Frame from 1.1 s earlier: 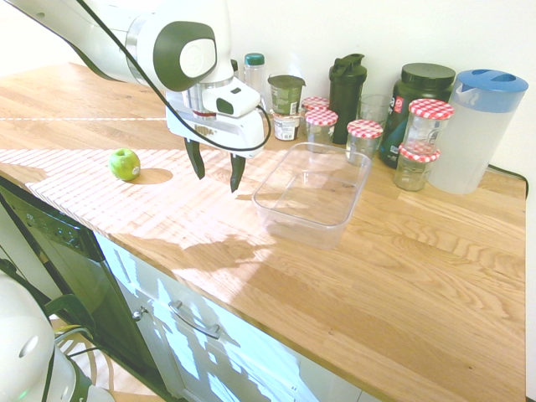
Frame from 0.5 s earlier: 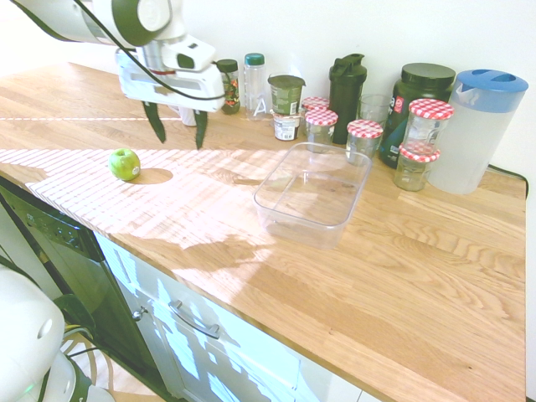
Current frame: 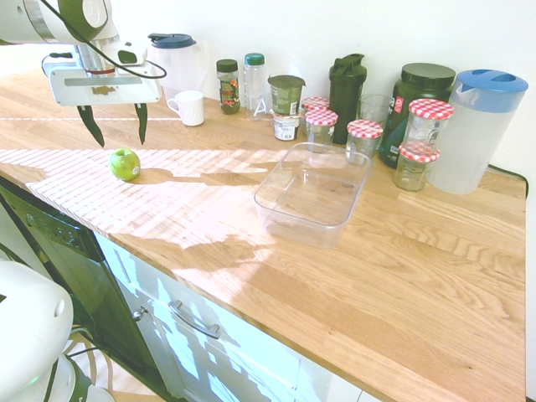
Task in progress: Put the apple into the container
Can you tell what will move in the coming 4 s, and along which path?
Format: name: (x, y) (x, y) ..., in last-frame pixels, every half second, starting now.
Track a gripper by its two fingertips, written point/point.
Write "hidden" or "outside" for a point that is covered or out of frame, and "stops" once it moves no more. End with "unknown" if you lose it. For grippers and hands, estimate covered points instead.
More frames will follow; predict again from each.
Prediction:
green apple: (124, 165) (124, 165) (125, 165) (143, 143) (208, 123) (291, 148) (313, 180) (316, 195) (317, 195)
gripper: (143, 139)/(106, 141) (139, 156)/(103, 160) (147, 164)/(112, 169) (148, 163)/(120, 166) (222, 109)/(194, 108) (315, 158)/(286, 151) (332, 193)/(304, 185) (331, 202)/(304, 193) (339, 183)/(304, 176)

